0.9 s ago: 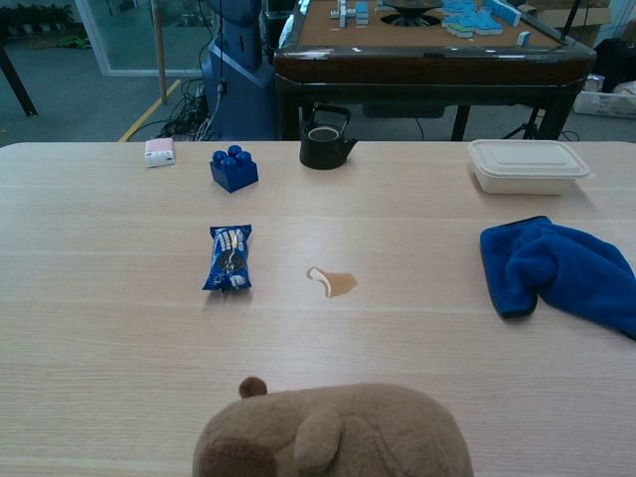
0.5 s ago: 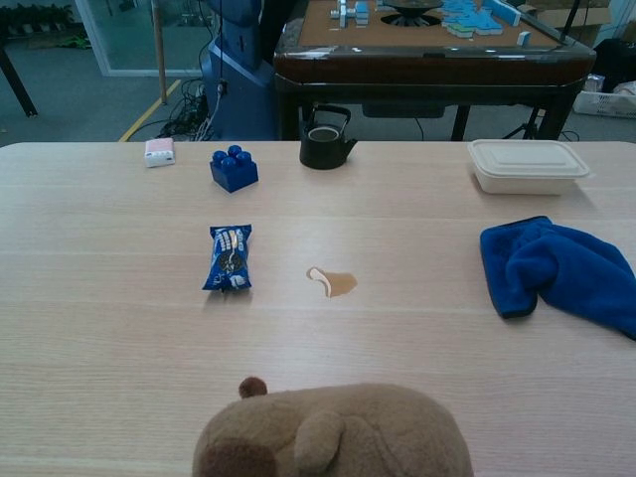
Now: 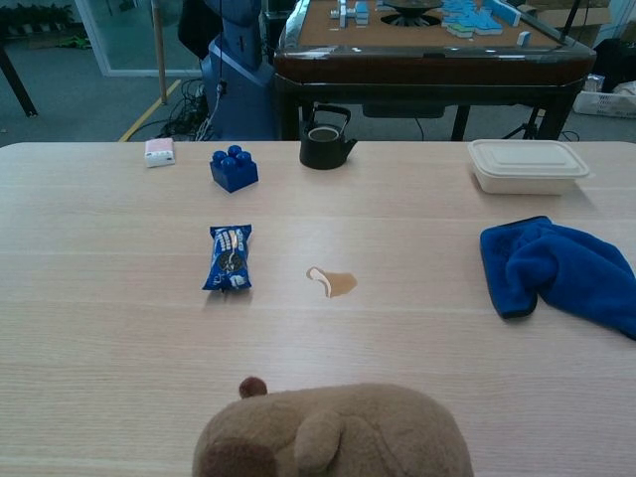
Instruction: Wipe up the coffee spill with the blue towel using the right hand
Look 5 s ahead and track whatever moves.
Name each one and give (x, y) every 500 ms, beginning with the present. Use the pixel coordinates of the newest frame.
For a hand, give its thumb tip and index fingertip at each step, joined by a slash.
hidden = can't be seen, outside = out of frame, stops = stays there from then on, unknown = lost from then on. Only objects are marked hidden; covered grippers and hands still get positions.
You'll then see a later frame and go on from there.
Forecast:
blue towel: (558, 272) (558, 272) (558, 272) (556, 276) (461, 193) (372, 204) (338, 266) (330, 289) (360, 274) (376, 251) (359, 259)
right robot hand: outside (634, 250)/(591, 192) (581, 270)/(544, 204) (539, 258)/(531, 230) (454, 166)/(451, 133) (355, 179)/(353, 148) (320, 265)/(314, 236) (310, 302)/(296, 267) (359, 277)/(344, 247) (374, 245)/(363, 218) (339, 263)/(327, 234)

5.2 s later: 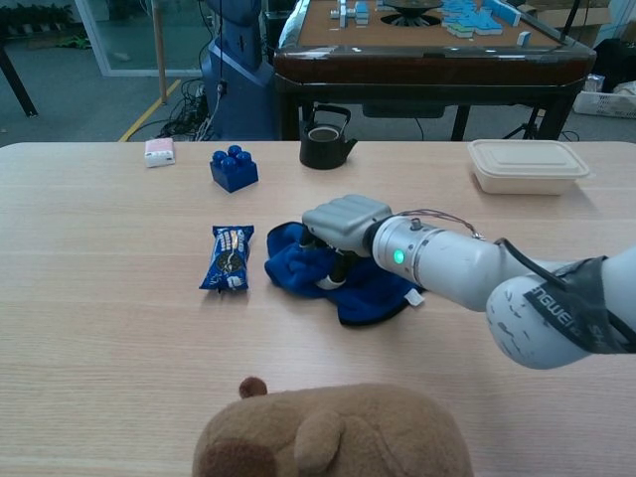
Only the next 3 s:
blue towel: (346, 272) (324, 299) (391, 231) (453, 183) (485, 191) (501, 225) (509, 249)
right robot hand: (317, 284)/(304, 253) (303, 310)/(283, 273) (392, 207)/(381, 178) (443, 152)/(435, 122) (484, 153)/(472, 114) (529, 152)/(501, 80) (618, 105)/(603, 67)

